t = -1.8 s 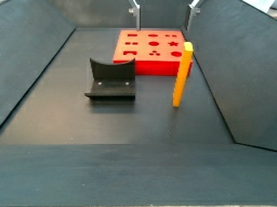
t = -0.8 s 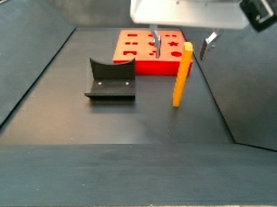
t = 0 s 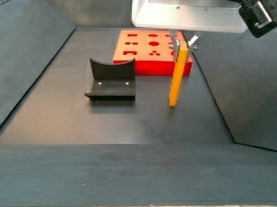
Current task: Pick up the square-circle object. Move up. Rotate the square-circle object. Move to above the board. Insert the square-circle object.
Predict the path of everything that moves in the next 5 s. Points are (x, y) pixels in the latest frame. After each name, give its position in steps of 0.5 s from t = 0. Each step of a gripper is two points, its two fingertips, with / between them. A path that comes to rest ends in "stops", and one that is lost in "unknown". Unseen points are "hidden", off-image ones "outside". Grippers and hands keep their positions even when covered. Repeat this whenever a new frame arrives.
yellow two-pronged square-circle peg: (179, 73) (175, 70) (176, 58) (177, 35) (178, 31) (177, 41) (177, 52) (175, 59) stops
gripper: (171, 60)/(188, 61) (168, 57)/(185, 58) (169, 45)/(186, 47) (170, 14)/(188, 15) outside (174, 10)/(191, 10) (170, 38)/(185, 38) (167, 48)/(183, 48) (168, 48)/(183, 48) (158, 45)/(192, 46) (162, 20)/(200, 22)

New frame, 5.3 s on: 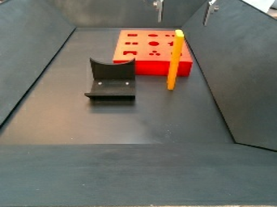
yellow two-pronged square-circle peg: (176, 59) (176, 59) (176, 59) (176, 59) (176, 59) (176, 60) (178, 59) (190, 45) (200, 26) (194, 17) (188, 8)
gripper: (163, 21)/(201, 24) (164, 19)/(200, 27) (168, 18)/(198, 29) (172, 17)/(192, 30) (177, 17)/(187, 31) (176, 31)/(183, 47) (175, 48)/(178, 56) (189, 30)/(192, 37) (203, 2)/(208, 8) outside outside

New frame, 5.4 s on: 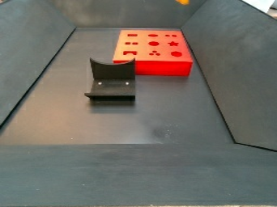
yellow two-pronged square-circle peg: (183, 1) hidden hidden hidden hidden (165, 5) (168, 10) (171, 13) (174, 16) stops
gripper: outside outside outside outside outside outside outside (168, 1)/(179, 0) (168, 6)/(179, 5) (169, 13)/(180, 13) (169, 13)/(180, 14)

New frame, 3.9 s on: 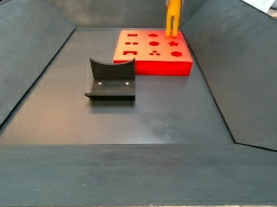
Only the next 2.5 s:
gripper: (168, 4)/(179, 4) (169, 12)/(179, 12) (170, 14)/(180, 14) (169, 15)/(179, 16) (169, 17)/(179, 17) (169, 18)/(179, 18)

